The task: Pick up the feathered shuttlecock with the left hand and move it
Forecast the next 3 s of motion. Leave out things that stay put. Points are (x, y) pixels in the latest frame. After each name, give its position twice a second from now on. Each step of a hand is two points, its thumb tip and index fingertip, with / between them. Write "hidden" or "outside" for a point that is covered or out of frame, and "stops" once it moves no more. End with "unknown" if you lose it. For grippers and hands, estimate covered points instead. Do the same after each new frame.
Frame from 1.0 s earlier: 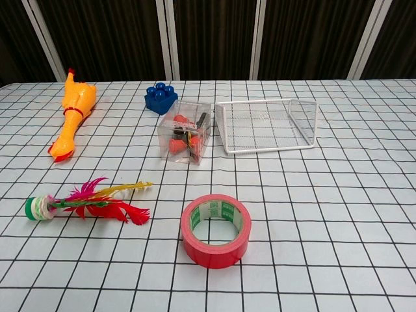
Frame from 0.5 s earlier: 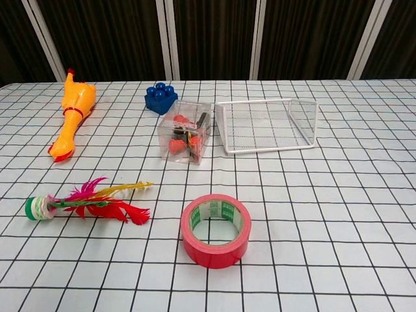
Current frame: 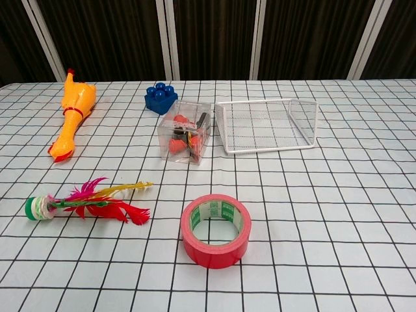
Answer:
colorful feathered shuttlecock: (89, 203) (89, 203) (89, 203) (94, 192) (105, 165) (119, 153) (122, 159)
left robot hand: outside (85, 215)/(95, 191) (102, 205)/(105, 197) (100, 185)/(102, 180) (99, 151)/(100, 145) (96, 148)/(97, 142) (72, 182)/(92, 89)

